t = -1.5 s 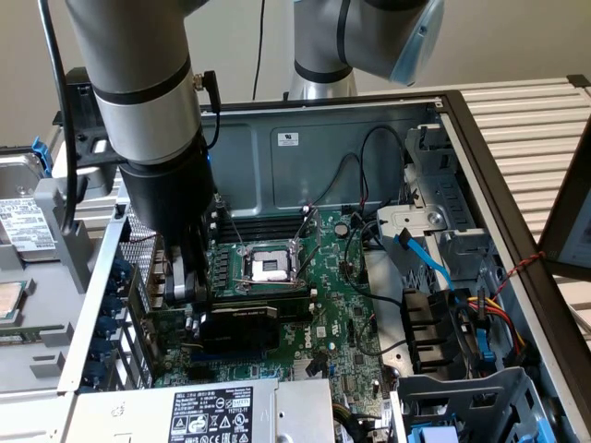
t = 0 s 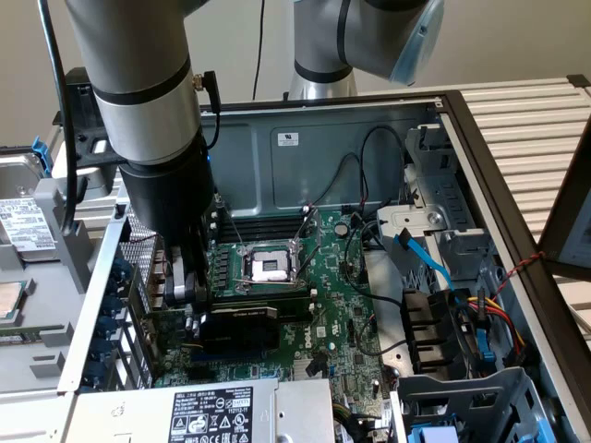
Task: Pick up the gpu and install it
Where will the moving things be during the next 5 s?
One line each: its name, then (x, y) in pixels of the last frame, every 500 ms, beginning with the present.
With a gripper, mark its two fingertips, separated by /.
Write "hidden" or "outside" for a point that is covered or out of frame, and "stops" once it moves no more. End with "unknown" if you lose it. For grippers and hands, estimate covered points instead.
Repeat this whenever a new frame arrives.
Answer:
gripper: (201, 314)/(202, 308) (201, 314)/(202, 308) (201, 314)/(202, 308) (201, 314)/(202, 308) (201, 314)/(202, 308) (201, 314)/(202, 309) (201, 315)/(202, 310) (201, 315)/(202, 309) (200, 313)/(201, 307) (200, 305)/(201, 300) (203, 299)/(204, 293)

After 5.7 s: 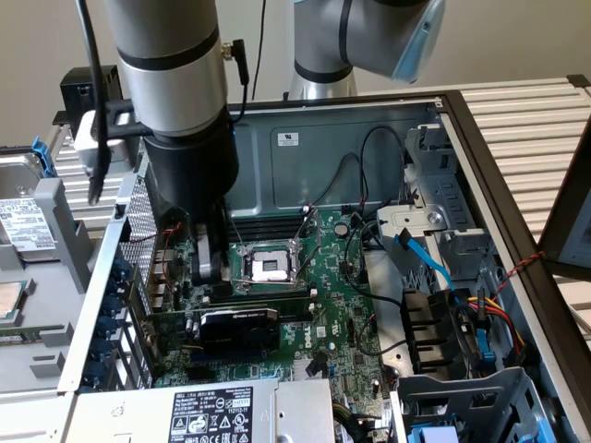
gripper: (222, 295)/(223, 290) (231, 295)/(232, 289) (239, 294)/(240, 289) (242, 296)/(242, 291) (243, 299)/(243, 293) (242, 303)/(242, 297) (242, 307)/(242, 301) (242, 311)/(242, 305) (242, 314)/(242, 308) stops

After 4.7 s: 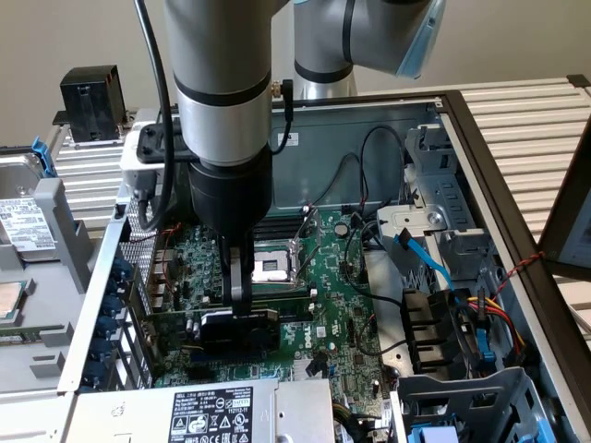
gripper: (242, 316)/(242, 310) (242, 317)/(242, 311) (241, 317)/(241, 311) (237, 315)/(238, 310) (231, 313)/(232, 308) (223, 313)/(223, 308) (215, 315)/(216, 309) (213, 318)/(214, 312) (213, 318)/(214, 313) (211, 309)/(212, 303) (211, 297)/(212, 292)

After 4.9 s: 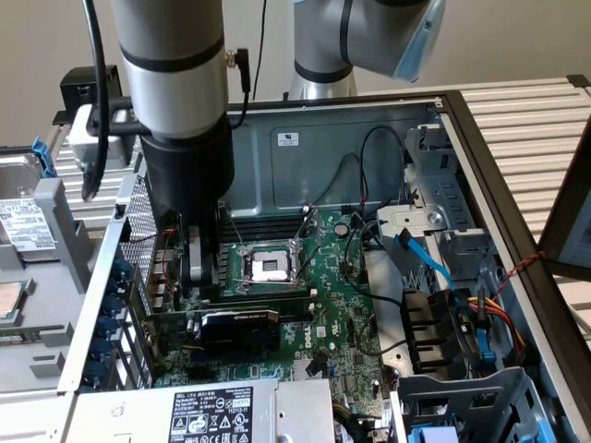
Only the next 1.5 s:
gripper: (210, 299)/(211, 293) (219, 291)/(220, 286) (228, 283)/(229, 278) (234, 279)/(235, 273)

